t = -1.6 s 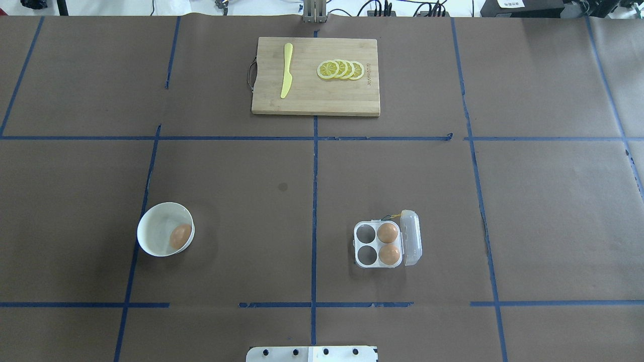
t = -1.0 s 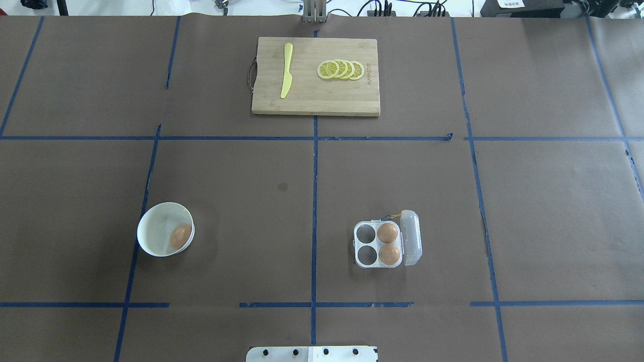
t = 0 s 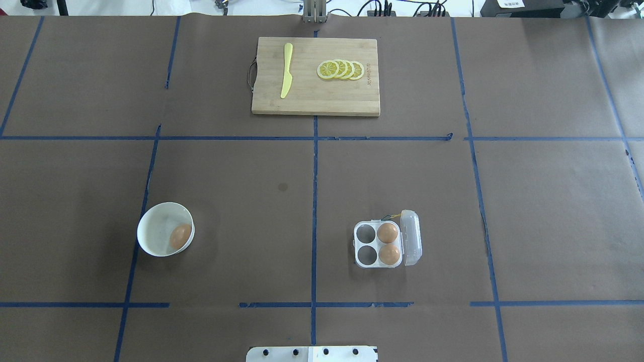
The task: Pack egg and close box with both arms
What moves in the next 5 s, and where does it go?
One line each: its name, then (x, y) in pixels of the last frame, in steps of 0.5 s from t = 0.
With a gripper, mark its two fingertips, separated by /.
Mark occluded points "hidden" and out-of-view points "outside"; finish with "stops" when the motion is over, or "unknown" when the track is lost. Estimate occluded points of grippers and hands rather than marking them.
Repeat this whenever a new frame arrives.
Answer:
brown egg: (180, 235) (180, 235) (180, 235) (180, 235) (180, 235) (180, 235) (180, 235) (180, 235) (179, 233) (176, 224) (191, 197)
robot's left gripper: outside outside (53, 114)/(77, 134) (120, 174)/(148, 189) (146, 211)/(171, 222) (151, 219)/(176, 231) (159, 225)/(183, 235) (163, 227)/(188, 237) (167, 227)/(190, 236) (172, 226)/(187, 232) (166, 193)/(180, 203)

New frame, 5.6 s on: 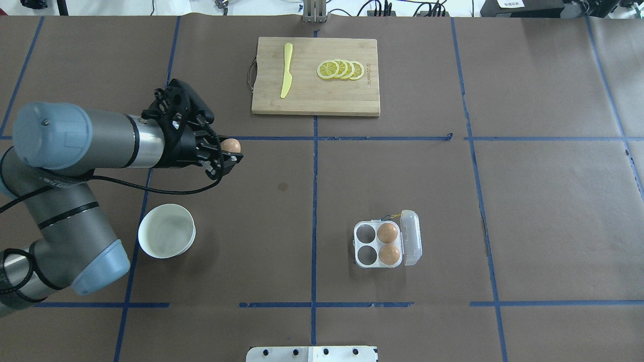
brown egg: (230, 148) (283, 156) (324, 197) (360, 241) (364, 245) (368, 250) stops
robot's left gripper: (229, 141)/(241, 157) (286, 149)/(296, 166) (338, 207)/(349, 225) (363, 231)/(374, 248) (373, 230)/(385, 248) (365, 224)/(387, 259) (358, 199)/(381, 234) (320, 155)/(342, 189) (202, 89)/(231, 117) (30, 72)/(72, 88) outside

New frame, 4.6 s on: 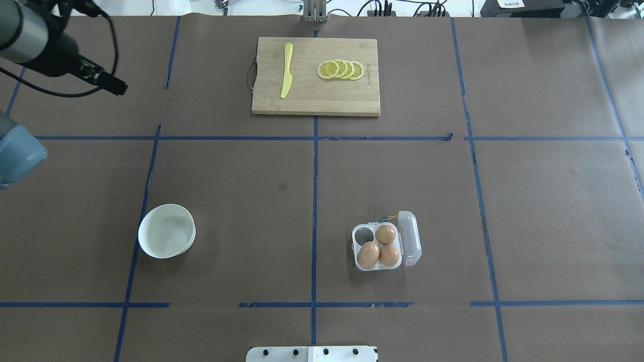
robot's left gripper: outside/(31, 85) outside outside outside outside outside stops
robot's right gripper: outside outside outside (602, 135)/(631, 130) (544, 163)/(558, 161) (483, 207)/(483, 207) (419, 230)/(419, 230) (393, 218)/(394, 218) (433, 195)/(437, 195) (528, 176)/(533, 175) (625, 157)/(643, 152)

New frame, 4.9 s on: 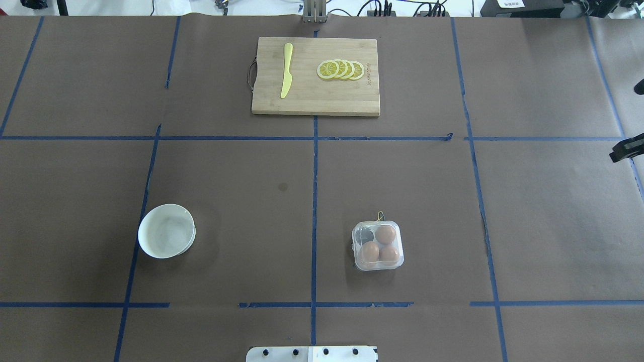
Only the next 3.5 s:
robot's right gripper: (609, 160)/(621, 156) outside outside outside stops

